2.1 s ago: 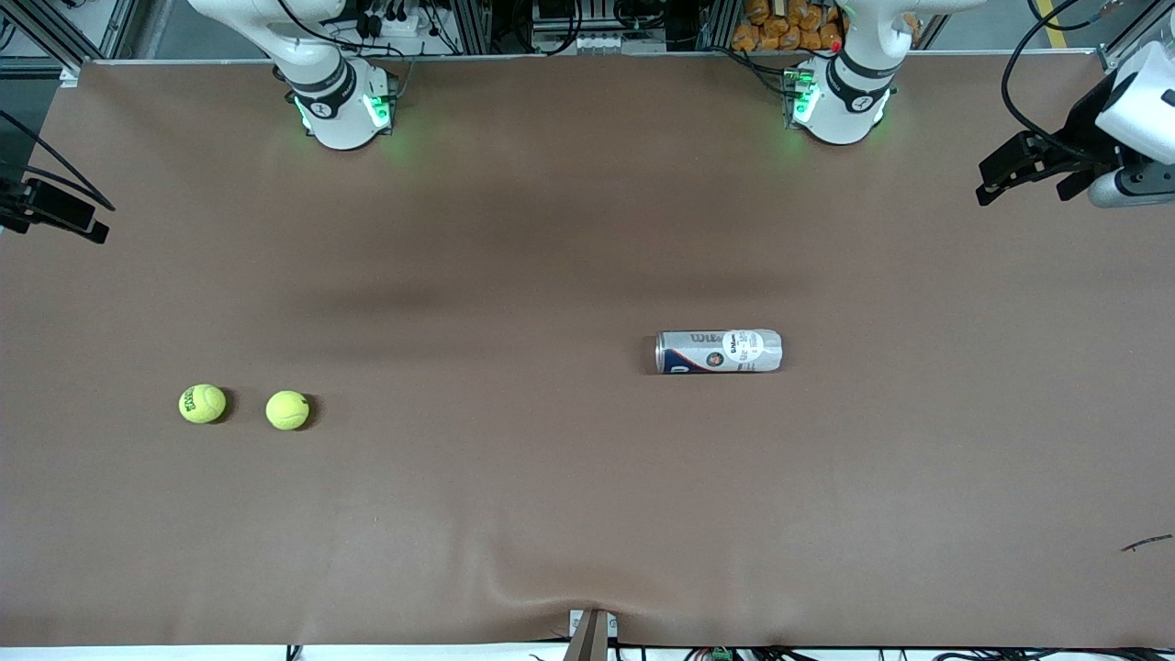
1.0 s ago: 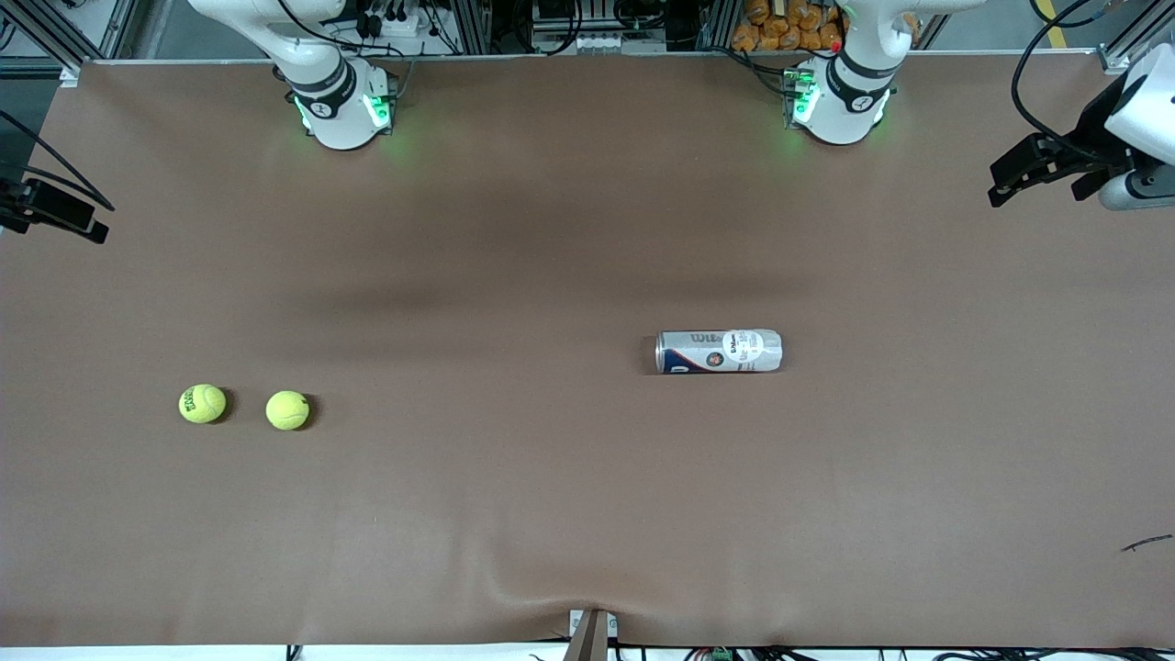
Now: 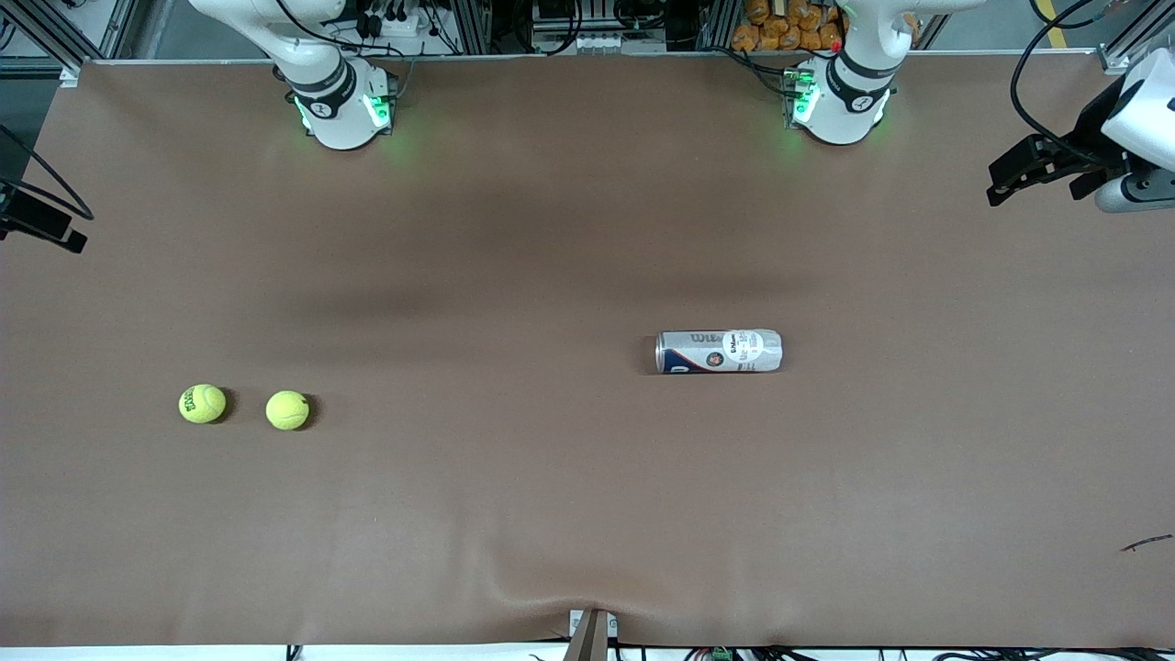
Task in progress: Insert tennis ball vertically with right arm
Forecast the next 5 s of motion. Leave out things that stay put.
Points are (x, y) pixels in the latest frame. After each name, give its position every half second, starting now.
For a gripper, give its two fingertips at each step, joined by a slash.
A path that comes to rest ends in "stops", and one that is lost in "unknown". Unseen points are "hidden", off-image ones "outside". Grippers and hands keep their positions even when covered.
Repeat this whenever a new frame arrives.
robot's left gripper: (994, 200)/(1070, 193) (996, 201)/(1073, 193) (995, 203)/(1071, 196) (986, 204)/(1063, 198) (960, 222)/(1036, 218) (893, 237)/(967, 241) (807, 261)/(875, 277) (753, 294)/(799, 330) (737, 302)/(758, 348) (734, 311)/(740, 358) (729, 318)/(733, 364)
robot's right gripper: (10, 233)/(80, 245) (3, 233)/(74, 246) outside/(47, 270) outside/(8, 266) outside/(27, 275) outside/(25, 273) outside/(36, 274) outside/(56, 278) (8, 275)/(72, 295) (67, 299)/(130, 315) (159, 349)/(220, 352)

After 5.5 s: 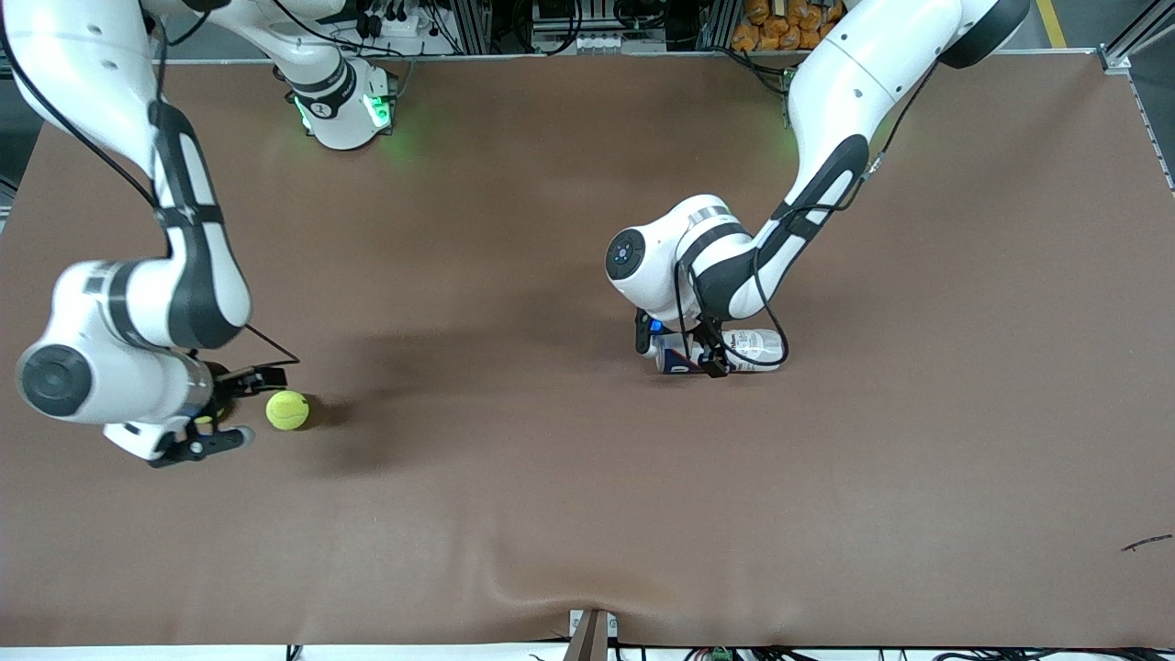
tennis ball can: (718, 351) (718, 351) (718, 351) (717, 352) (714, 360) (702, 365) (662, 374) (601, 379) (557, 378) (534, 378) (547, 385)
yellow tennis ball: (286, 409) (286, 409) (286, 409) (289, 411) (285, 422) (286, 422) (296, 418) (306, 409) (323, 400) (351, 390) (402, 375)
robot's left gripper: (729, 321)/(731, 367) (731, 322)/(733, 367) (734, 324)/(736, 369) (735, 333)/(738, 367) (731, 342)/(735, 377) (720, 349)/(725, 385) (679, 359)/(688, 394) (614, 375)/(629, 407) (557, 374)/(572, 406) (531, 378)/(545, 411) (535, 383)/(551, 416)
robot's right gripper: (225, 399)/(279, 384) (257, 428)/(304, 404) (266, 417)/(310, 394) (273, 414)/(303, 398) (266, 428)/(298, 411) (266, 430)/(300, 413) (280, 421)/(313, 407) (288, 411)/(322, 401) (303, 400)/(338, 394) (339, 386)/(372, 387) (388, 370)/(422, 379)

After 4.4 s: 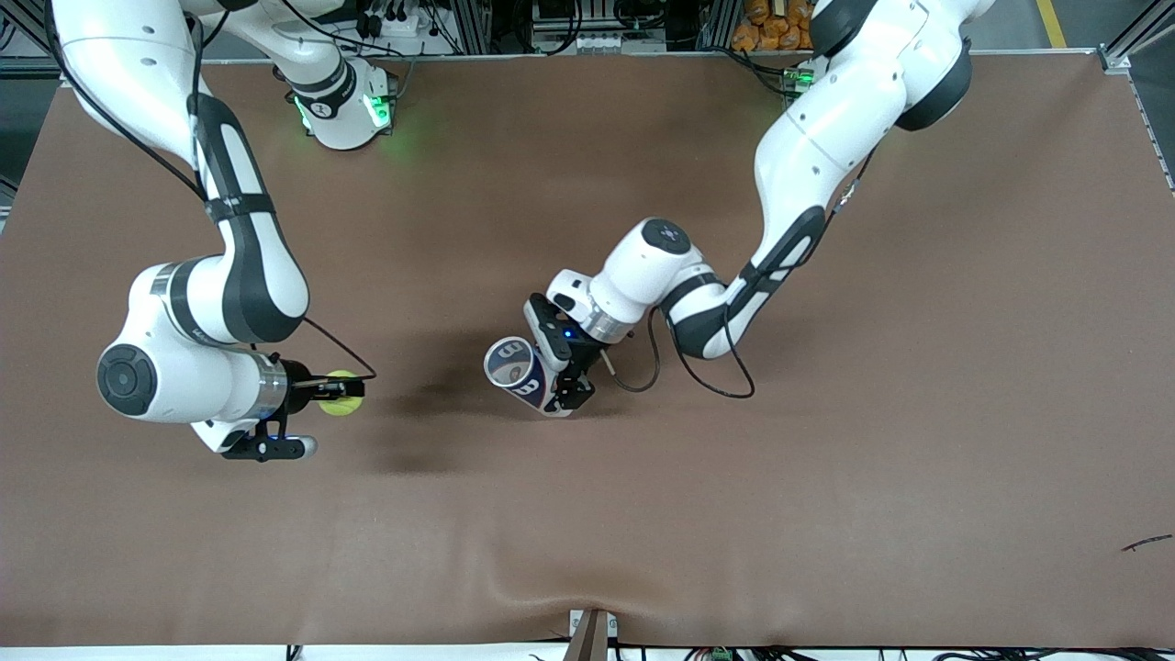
tennis ball can: (531, 376) (545, 384) (551, 387) (559, 390) (562, 391) stops
yellow tennis ball: (340, 393) (385, 380) (455, 360) (502, 359) (538, 366) (556, 370) (558, 385) (561, 397) stops
robot's left gripper: (532, 376)/(546, 409) (535, 383)/(551, 416) (538, 387)/(555, 420) (545, 388)/(563, 423) (546, 389)/(564, 424) (546, 389)/(564, 424) (547, 390)/(565, 424) (547, 390)/(565, 425) (547, 391)/(566, 425) stops
robot's right gripper: (327, 390)/(361, 389) (374, 373)/(408, 380) (444, 349)/(477, 366) (487, 349)/(513, 374) (536, 356)/(560, 381) (538, 349)/(569, 381) (517, 360)/(551, 396) (389, 391)/(433, 412) (285, 399)/(335, 404) (173, 380)/(222, 376) (170, 388)/(217, 382)

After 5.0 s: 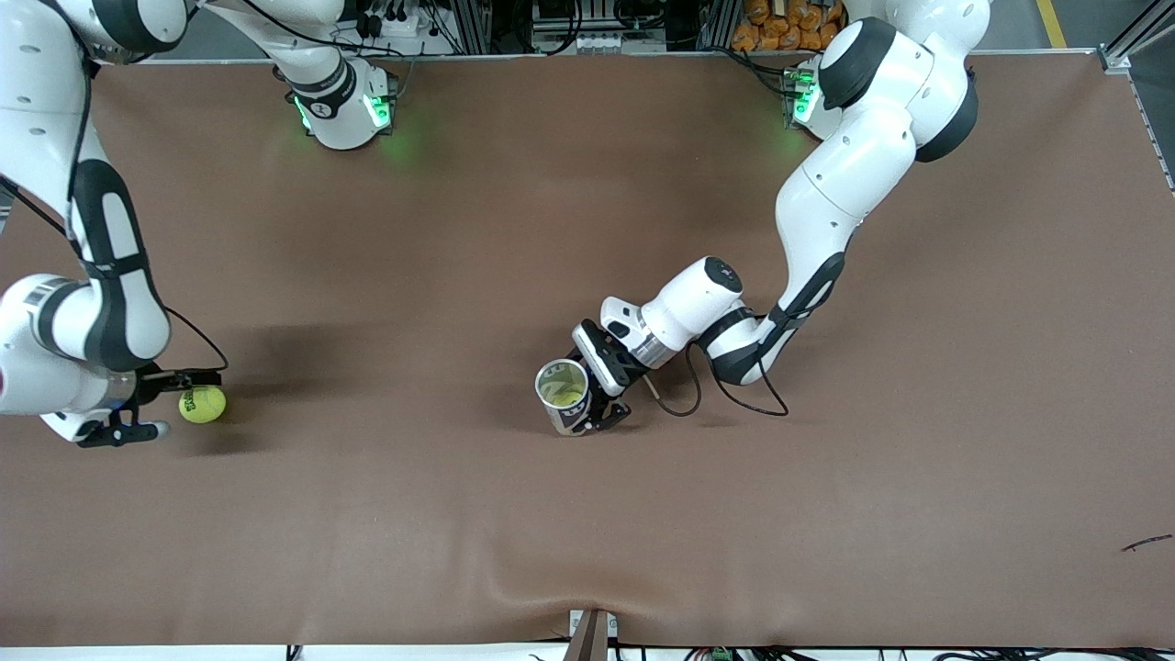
yellow tennis ball: (202, 404) (202, 404) (198, 411) (244, 438) (350, 425) (465, 396) (549, 374) (564, 377) (564, 384) stops
robot's right gripper: (168, 384)/(215, 379) (174, 400)/(221, 393) (181, 412)/(215, 406) (232, 440)/(267, 432) (337, 424)/(367, 424) (464, 385)/(495, 397) (543, 363)/(572, 383) (559, 362)/(588, 382) (520, 368)/(560, 396) (382, 393)/(424, 410) (477, 367)/(524, 381)

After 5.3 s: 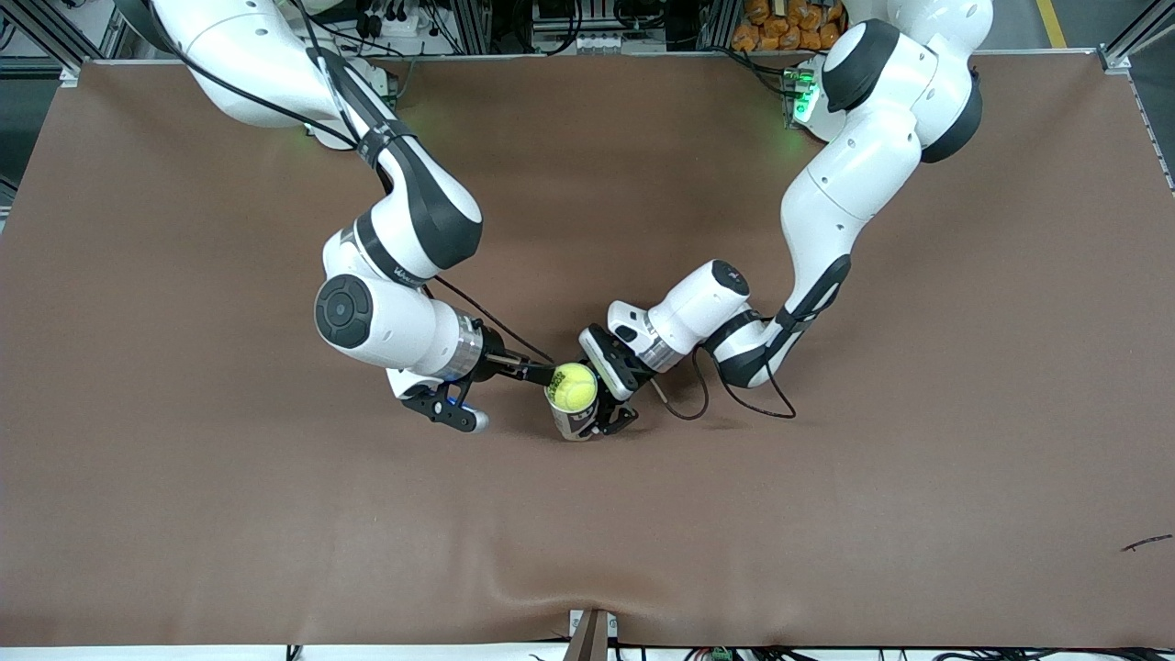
robot's left gripper: (559, 401)/(579, 435) (560, 402)/(581, 436) (558, 399)/(578, 433) (558, 398)/(578, 433) (558, 398)/(578, 433) (561, 392)/(586, 434) (577, 390)/(603, 431) (608, 402)/(636, 442) (636, 427)/(671, 464) (651, 470)/(697, 501) (685, 478)/(736, 502)
robot's right gripper: (502, 360)/(549, 377) (508, 370)/(555, 387) (522, 363)/(569, 380) (502, 377)/(548, 396) (344, 394)/(395, 402) (128, 316)/(188, 317) (41, 228)/(111, 231) (22, 205)/(96, 208) (28, 210)/(101, 214) stops

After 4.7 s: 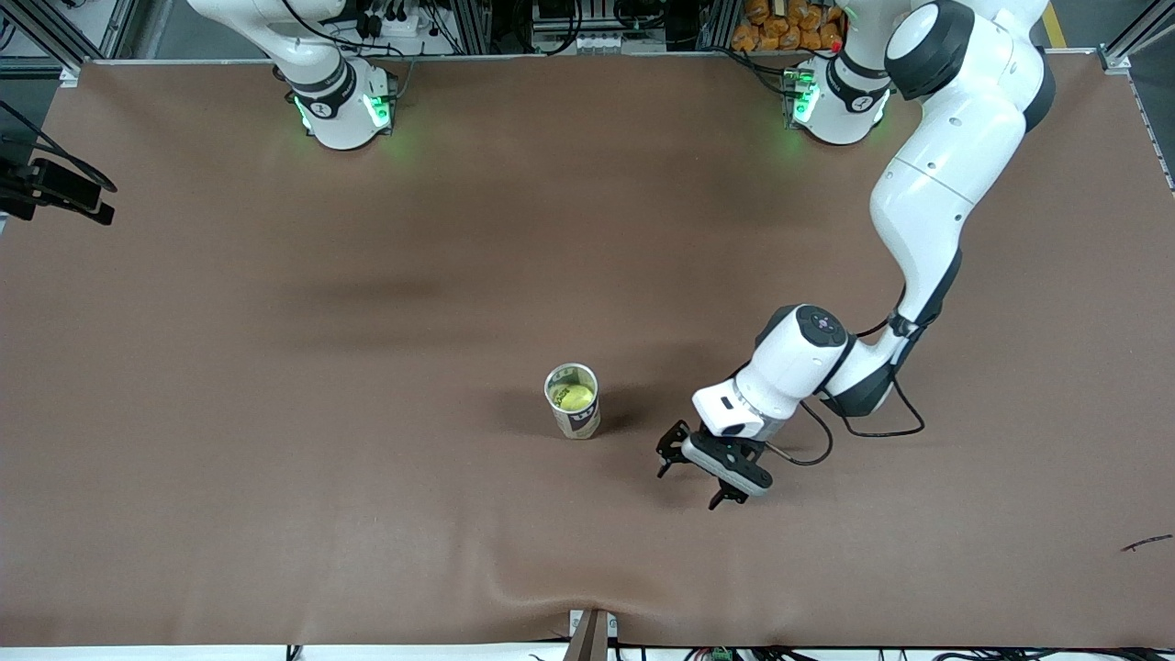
robot's left gripper: (661, 478)/(709, 507) (705, 474)/(759, 496) (758, 443)/(822, 460) (817, 401)/(888, 414) (933, 339)/(1014, 339) (1006, 268)/(1085, 260) (994, 219)/(1073, 211) (996, 180)/(1075, 172) (998, 175)/(1076, 166) (996, 177)/(1074, 168) (997, 188)/(1076, 179)

